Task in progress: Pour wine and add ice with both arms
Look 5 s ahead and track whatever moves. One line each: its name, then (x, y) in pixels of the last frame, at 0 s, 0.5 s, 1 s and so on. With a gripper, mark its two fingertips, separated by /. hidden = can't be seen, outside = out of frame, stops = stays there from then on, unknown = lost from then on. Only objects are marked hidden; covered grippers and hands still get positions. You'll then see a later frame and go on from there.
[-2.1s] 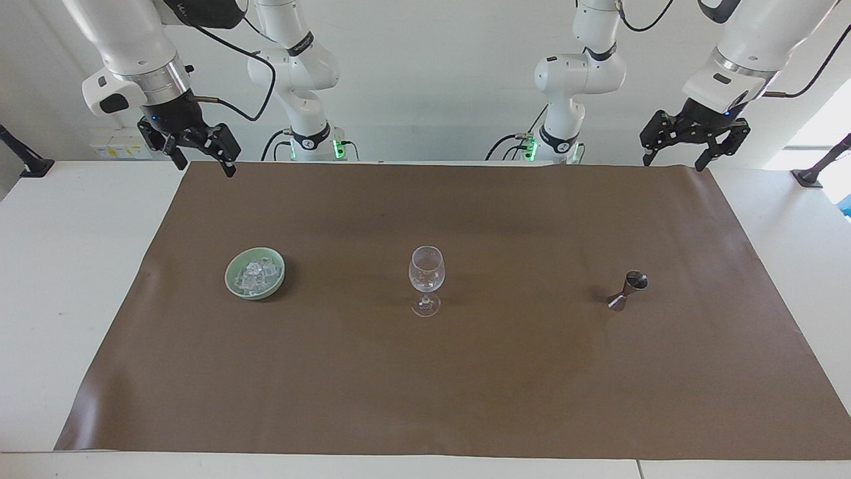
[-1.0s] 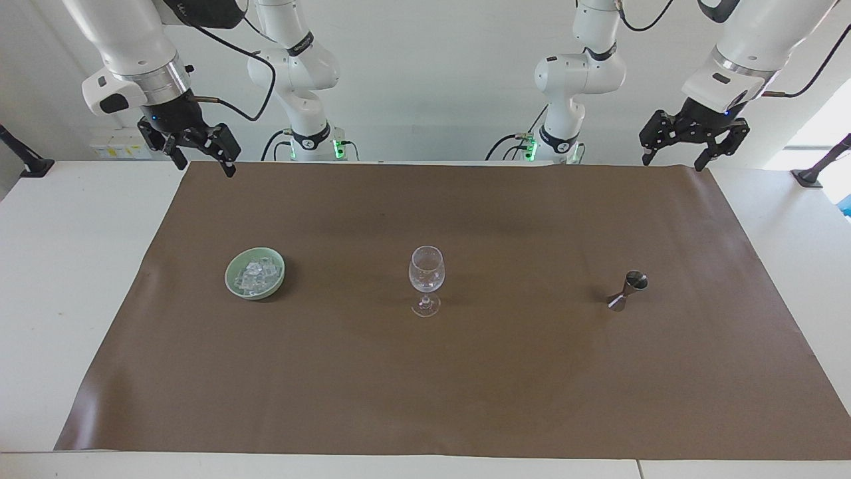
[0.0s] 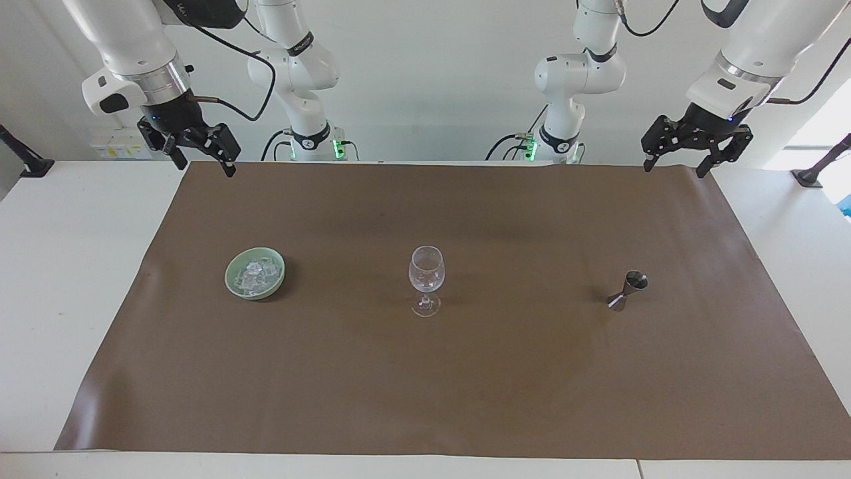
robot's left gripper: (649, 168)/(698, 173) (648, 170)/(697, 175) (652, 197)/(701, 203) (656, 230)/(702, 231) (652, 245)/(689, 238) (654, 257)/(679, 241) (664, 269)/(673, 242) (677, 295)/(671, 261) (690, 313)/(674, 277) (688, 314)/(671, 278) (664, 312)/(647, 277)

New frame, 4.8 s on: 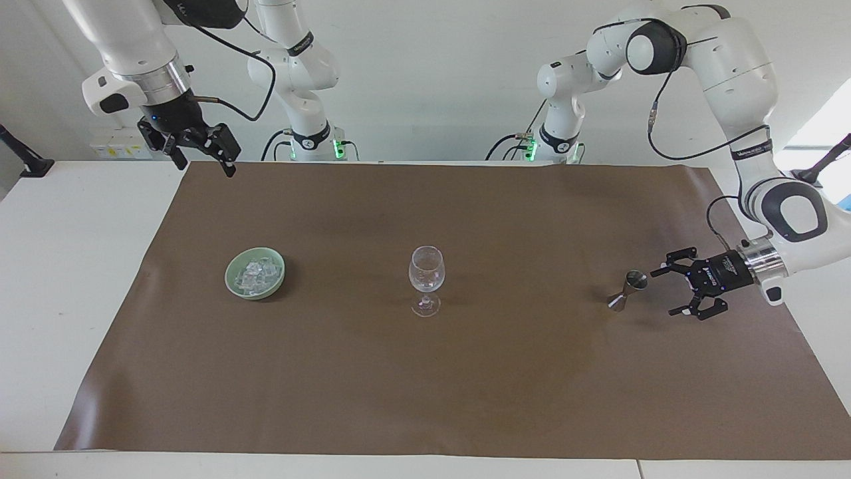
steel jigger: (626, 290) (626, 290) (626, 290) (626, 290) (626, 290) (626, 290) (627, 290) (628, 290) (632, 288) (620, 282) (589, 274)
robot's left gripper: (669, 312)/(652, 277) (657, 309)/(639, 275) (645, 308)/(626, 275) (640, 304)/(617, 274) (639, 304)/(613, 276) (639, 309)/(611, 280) (636, 309)/(611, 283) (628, 302)/(620, 295) (634, 301)/(627, 295) (619, 292)/(612, 284) (587, 287)/(580, 279)

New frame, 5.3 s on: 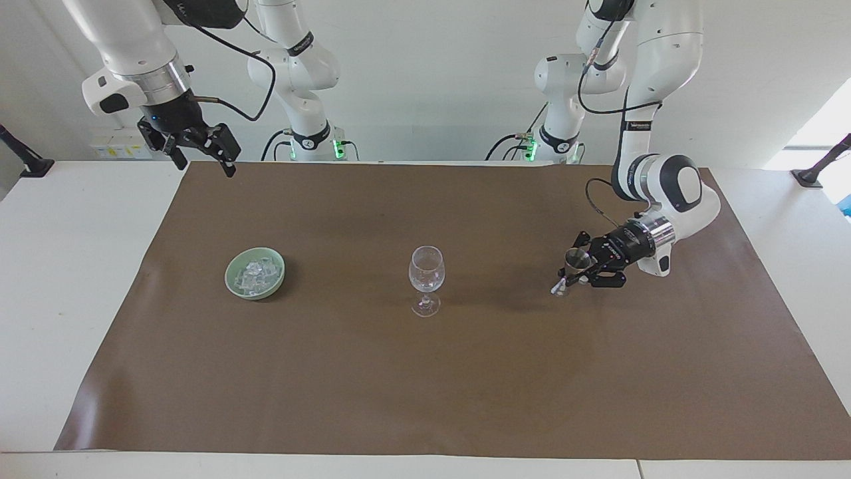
steel jigger: (570, 271) (536, 256) (495, 241) (477, 238) (464, 237) (459, 241) (461, 247) (461, 250) (468, 254) (465, 256) (461, 257)
robot's left gripper: (568, 284)/(562, 276) (535, 268)/(529, 260) (496, 253)/(491, 245) (479, 250)/(472, 243) (468, 248)/(462, 242) (462, 252)/(457, 248) (465, 258)/(460, 255) (464, 260)/(461, 258) (473, 263)/(470, 262) (467, 264)/(465, 264) (464, 264)/(463, 265)

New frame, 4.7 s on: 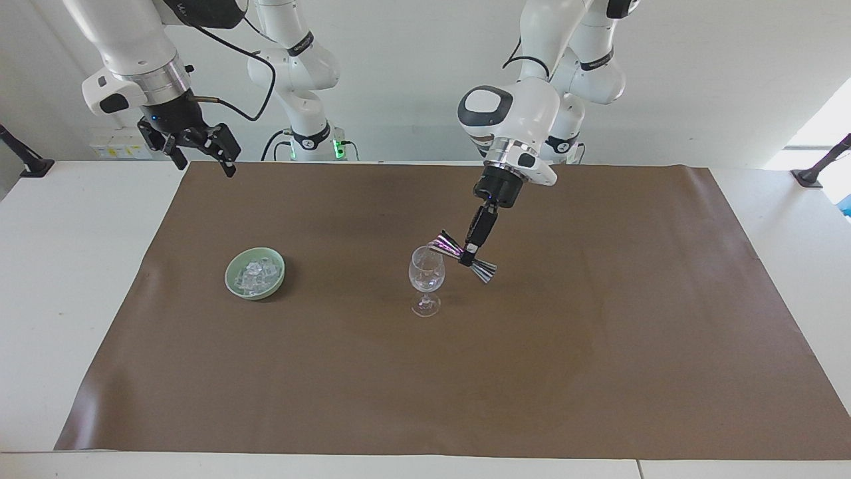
steel jigger: (463, 257) (460, 257) (458, 256) (455, 255) (451, 253) (449, 254) (450, 255) (462, 259) (496, 267) (534, 266) (573, 263)
robot's left gripper: (465, 264)/(464, 265) (461, 264)/(461, 265) (461, 264)/(463, 266) (453, 260)/(456, 262) (450, 259)/(455, 261) (450, 261)/(453, 263) (455, 263)/(456, 264) (458, 266)/(458, 266) (499, 277)/(496, 275) (535, 276)/(530, 273) (574, 274)/(567, 268)
robot's right gripper: (185, 166)/(230, 173) (185, 166)/(230, 173) (185, 166)/(230, 173) (185, 166)/(230, 173) (185, 166)/(230, 173) (185, 166)/(230, 173) (185, 166)/(230, 173) (197, 171)/(243, 176) (202, 173)/(247, 178) (207, 190)/(251, 192) (204, 205)/(247, 206)

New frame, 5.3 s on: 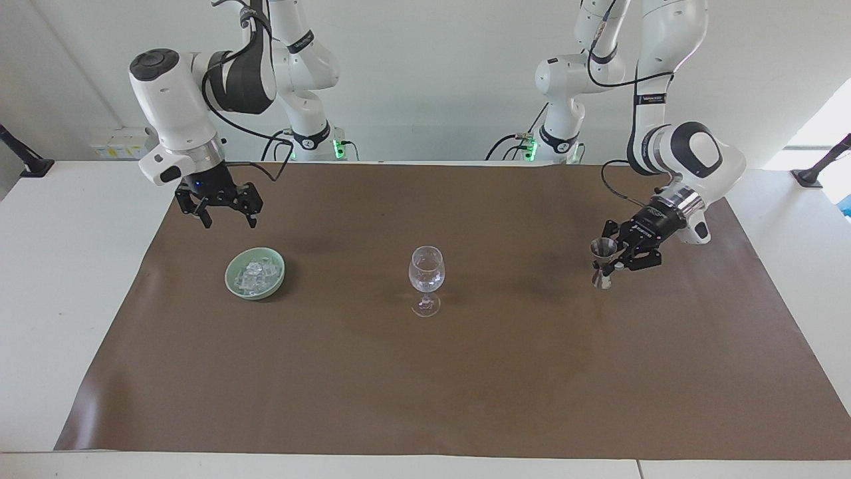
steel jigger: (602, 261) (625, 262) (624, 267) (624, 271) (624, 276) stops
clear ice cube: (254, 269) (254, 269) (254, 269) (254, 269) (254, 269) (254, 269) (254, 269) (253, 268) (250, 265) (258, 253) (315, 247)
robot's left gripper: (604, 274)/(596, 268) (626, 274)/(618, 268) (622, 279)/(615, 273) (624, 284)/(616, 278) (625, 289)/(617, 284) (623, 292)/(615, 287) (621, 294)/(613, 289) (629, 298)/(608, 284) (635, 299)/(603, 278) stops
robot's right gripper: (210, 224)/(252, 224) (223, 257)/(262, 255) (234, 271)/(267, 270) (238, 267)/(269, 266) (243, 268)/(265, 267) (242, 268)/(265, 267) (241, 268)/(264, 267) (247, 268)/(259, 268) (245, 266)/(257, 265) (244, 249)/(257, 250) (305, 243)/(317, 245)

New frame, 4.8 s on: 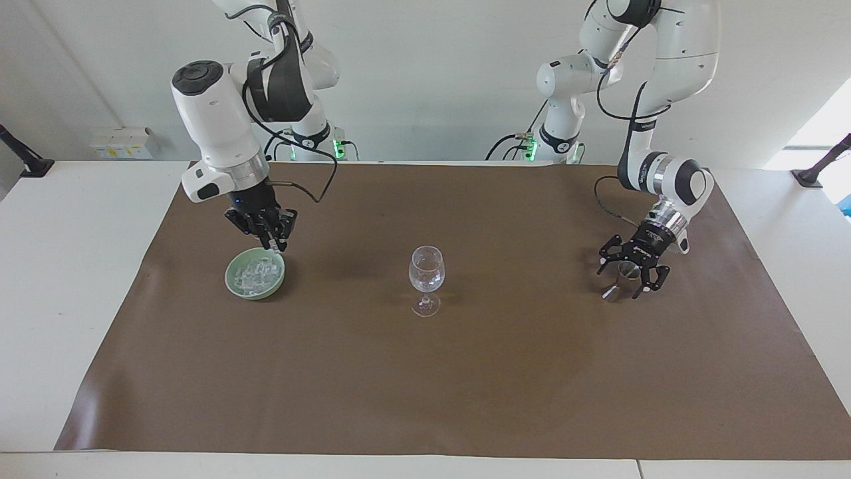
clear ice cube: (275, 249) (357, 245) (410, 245) (417, 249) (422, 254) (428, 257) (428, 264) (427, 281) stops
robot's left gripper: (635, 298)/(602, 276) (644, 293)/(610, 272) (647, 287)/(614, 266) (661, 277)/(628, 257) (683, 262)/(652, 244) (705, 251)/(678, 235) (734, 234)/(716, 218) (737, 214)/(736, 199) (706, 195)/(732, 184) (686, 179)/(727, 177) (661, 173)/(706, 172)
robot's right gripper: (270, 247)/(283, 248) (350, 242)/(362, 244) (404, 243)/(415, 244) (413, 247)/(424, 248) (416, 253)/(427, 254) (424, 258)/(435, 259) (420, 257)/(439, 258) (414, 250)/(449, 250) (354, 251)/(391, 257) (274, 231)/(314, 240) (240, 196)/(283, 204)

